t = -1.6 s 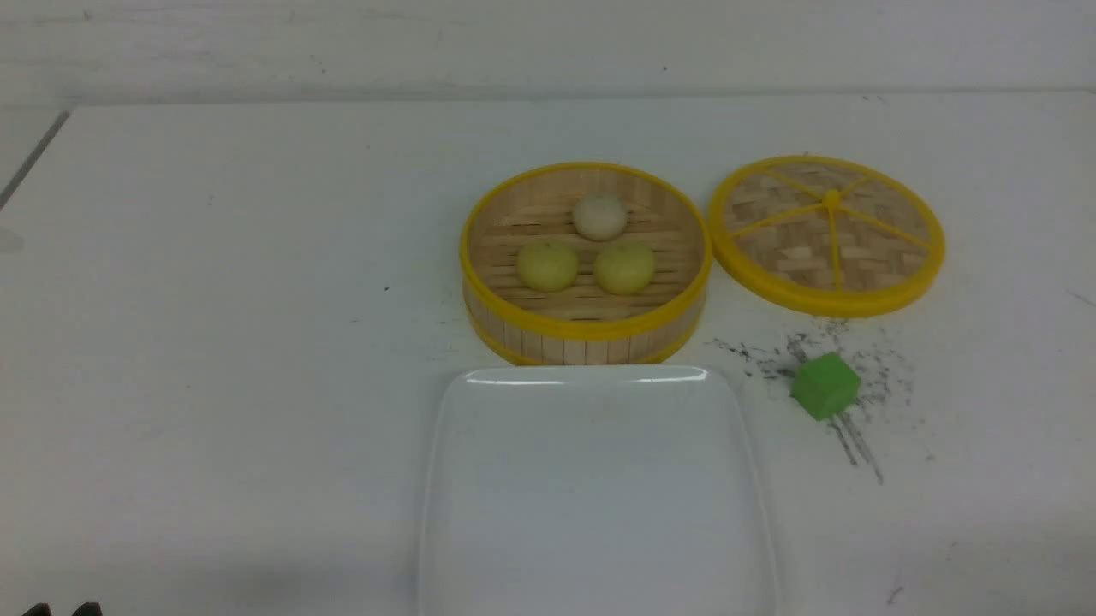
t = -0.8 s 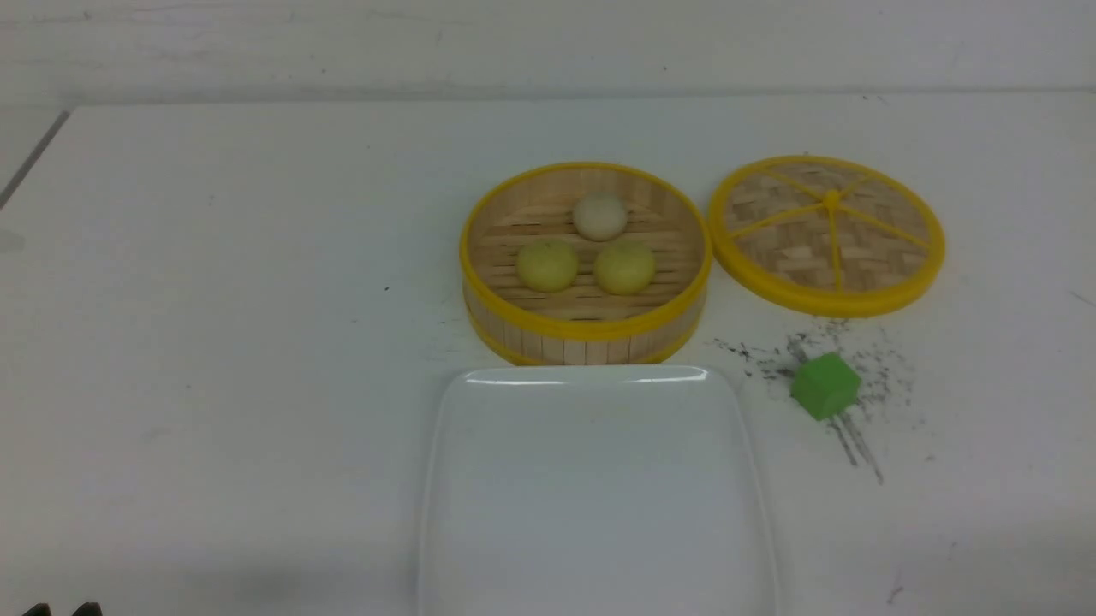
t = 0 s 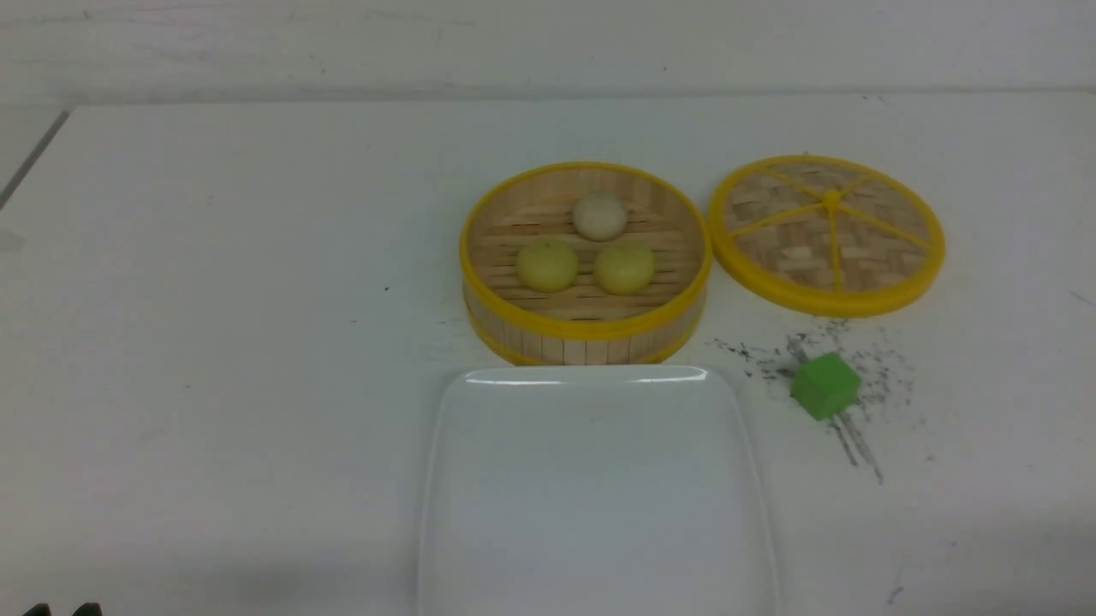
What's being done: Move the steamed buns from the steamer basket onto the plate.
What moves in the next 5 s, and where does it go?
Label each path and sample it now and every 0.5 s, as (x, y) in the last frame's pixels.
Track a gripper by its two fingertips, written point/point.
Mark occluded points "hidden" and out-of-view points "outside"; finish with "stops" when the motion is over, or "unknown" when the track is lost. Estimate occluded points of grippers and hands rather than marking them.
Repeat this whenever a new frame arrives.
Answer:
robot's left gripper: outside outside outside outside (17, 614)/(68, 614) (37, 564)/(71, 550) (43, 537)/(69, 520) outside/(31, 394) (48, 375)/(89, 367) (48, 374)/(90, 366) (31, 353)/(74, 345)
robot's right gripper: outside outside outside outside outside outside outside outside outside (631, 133)/(649, 124) (653, 155)/(671, 145)

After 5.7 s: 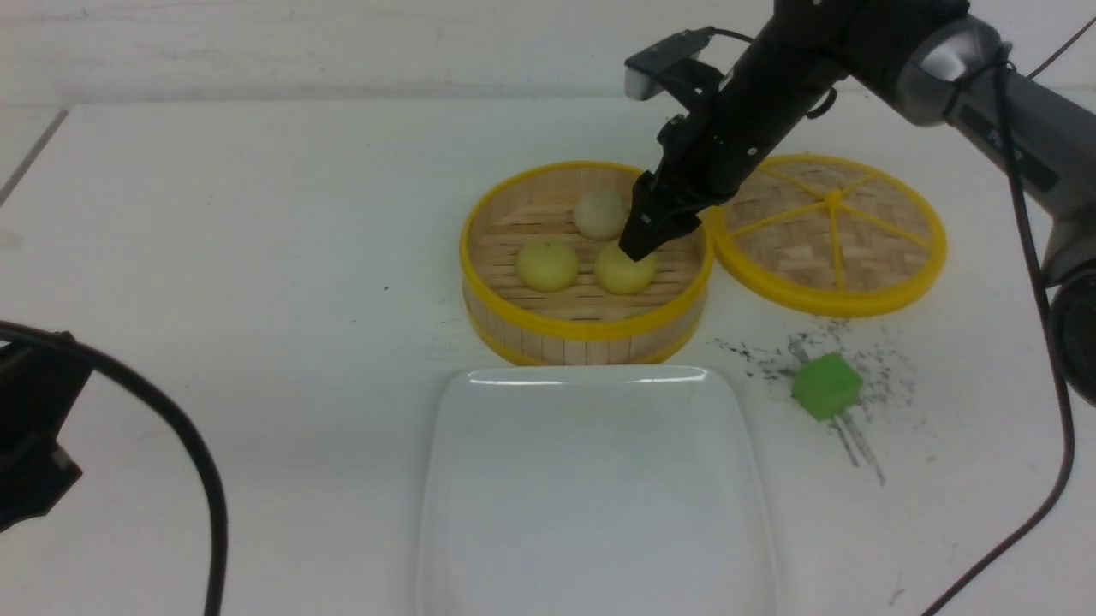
yellow steamed bun: (625, 267) (625, 264) (627, 244) (646, 101) (707, 156) (716, 477) (702, 478) (687, 479) (680, 477) stops
robot's left gripper: (32, 356)/(75, 348) (32, 356)/(75, 348) (31, 356)/(75, 348) (30, 355)/(74, 348) (16, 336)/(60, 328) (14, 334)/(59, 326) (18, 339)/(62, 331) (28, 352)/(72, 345) (33, 359)/(77, 352) (33, 359)/(77, 352) (46, 379)/(90, 372)
robot's right gripper: (629, 248)/(653, 230) (621, 257)/(644, 236) (623, 258)/(627, 254) (655, 90)/(656, 89) (715, 145)/(716, 144) (718, 463)/(719, 461) (683, 449)/(684, 447) (675, 450)/(685, 433) (640, 318)/(670, 285) (634, 162)/(657, 141) (600, 204)/(623, 184)

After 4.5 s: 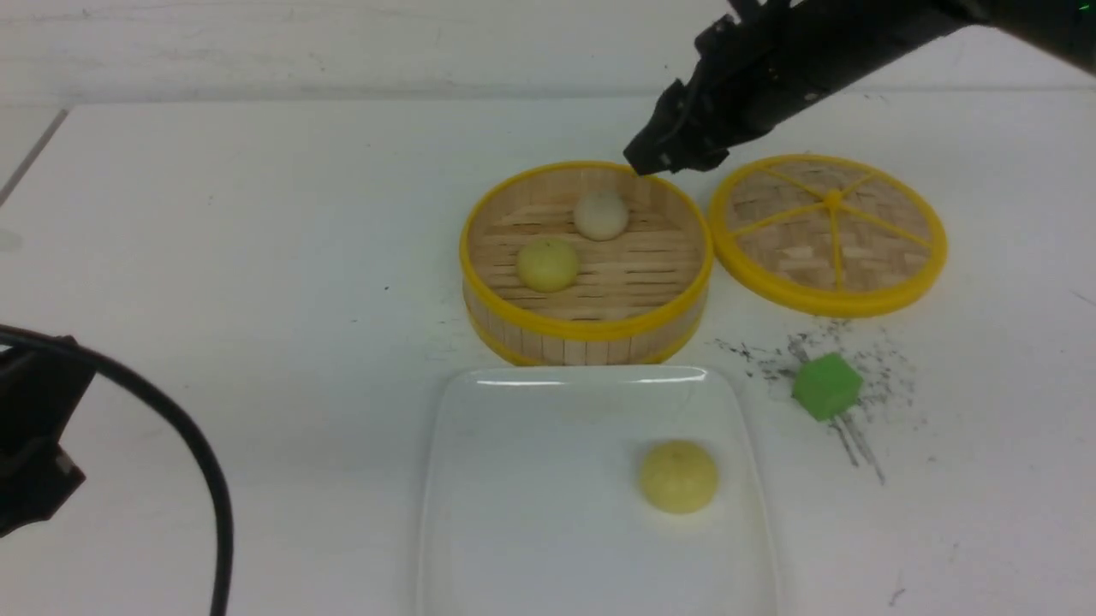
white steamed bun: (599, 216) (599, 216) (599, 216) (600, 214) (608, 178) (627, 94) (696, 77) (702, 330) (686, 529) (684, 534) (685, 548)
robot's left gripper: (33, 359)/(77, 352) (46, 379)/(90, 372) (50, 385)/(94, 378) (50, 385)/(94, 379) (51, 385)/(94, 379) (50, 385)/(94, 378) (45, 376)/(88, 369) stops
robot's right gripper: (634, 162)/(657, 141) (600, 204)/(623, 184) (599, 218)/(624, 196) (598, 227)/(624, 205) (610, 214)/(612, 213) (633, 110)/(634, 108) (732, 52)/(733, 50) (725, 396)/(726, 393) (699, 527)/(700, 524) (694, 538)/(695, 536) (692, 540)/(696, 531)

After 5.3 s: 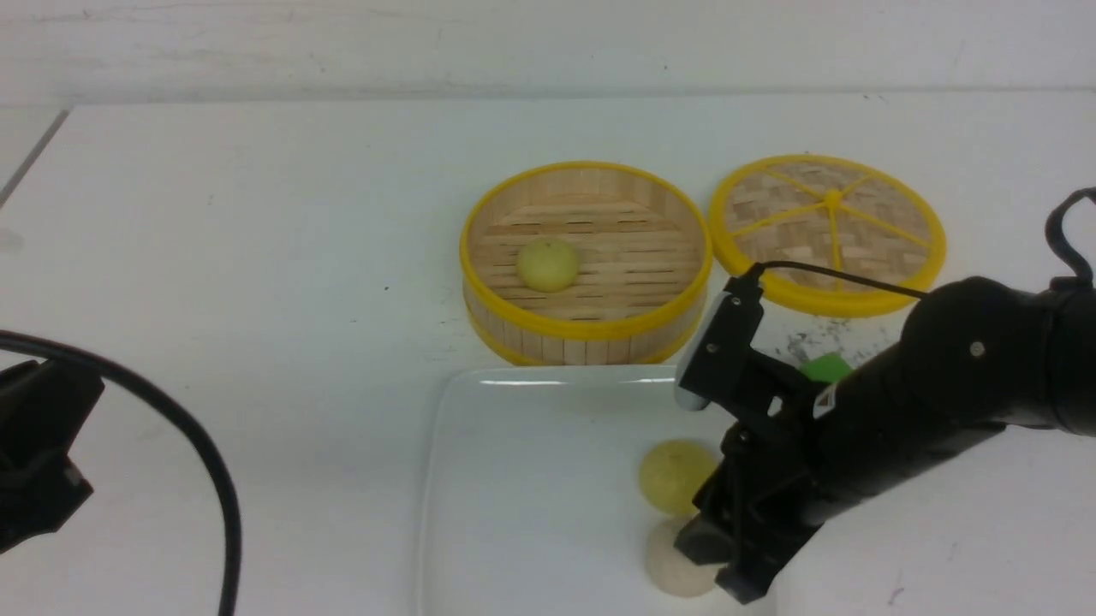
yellow steamed bun: (548, 264) (548, 264) (548, 264) (548, 264) (548, 264) (548, 264) (548, 264) (548, 264) (549, 264) (558, 261) (551, 206)
robot's left gripper: (44, 375)/(88, 368) (44, 375)/(88, 368) (44, 375)/(88, 368) (35, 355)/(78, 347) (67, 98)/(117, 99) (354, 124)/(388, 132) (433, 184)/(466, 185) (510, 205)/(541, 213) (517, 245)/(547, 253) (559, 250)/(562, 251) (557, 174)/(558, 175)
robot's right gripper: (685, 551)/(701, 515) (679, 473)/(704, 423) (749, 309)/(785, 245) (788, 294)/(826, 226) (807, 333)/(843, 266) (834, 352)/(869, 286) (835, 360)/(870, 293) (842, 383)/(875, 316) stops

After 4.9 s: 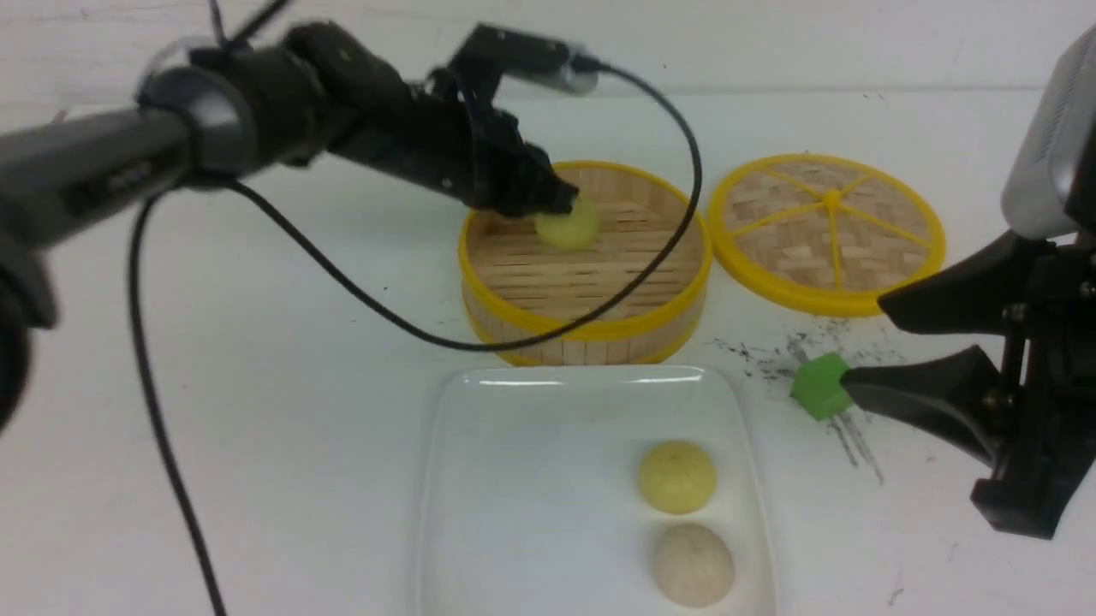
yellow steamed bun: (567, 221) (473, 182) (491, 402) (529, 462) (533, 460) (519, 462) stops
robot's left gripper: (563, 195)/(565, 196) (436, 87)/(438, 88) (488, 397)/(490, 398) (521, 437)/(522, 438) (512, 431)/(538, 441) (470, 242)/(536, 268) outside outside outside outside outside
robot's right gripper: (848, 387)/(880, 319) (848, 387)/(880, 320) (850, 394)/(881, 327) (855, 428)/(883, 360) (856, 434)/(883, 366) (856, 436)/(883, 367) (849, 411)/(879, 344) (846, 385)/(878, 318) (845, 369)/(879, 303) (845, 366)/(879, 300) (844, 351)/(880, 285)

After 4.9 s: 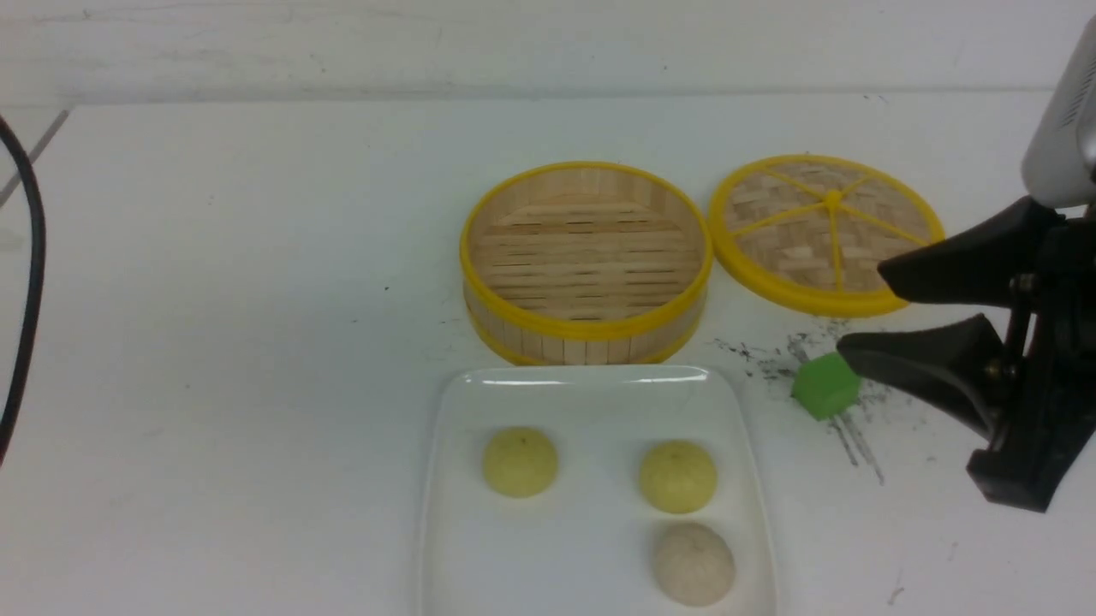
robot's left gripper: outside outside (237, 65)/(276, 60) (341, 547)/(372, 569) (43, 466)/(93, 476) (65, 433)/(115, 438) (88, 403)/(136, 407) (91, 400)/(139, 405) (117, 375)/(163, 378) (129, 370)/(175, 373) (124, 348)/(170, 353)
robot's right gripper: (844, 353)/(880, 286) (844, 341)/(880, 275) (844, 341)/(880, 275) (839, 342)/(875, 276) (835, 333)/(872, 268) outside outside outside outside outside outside

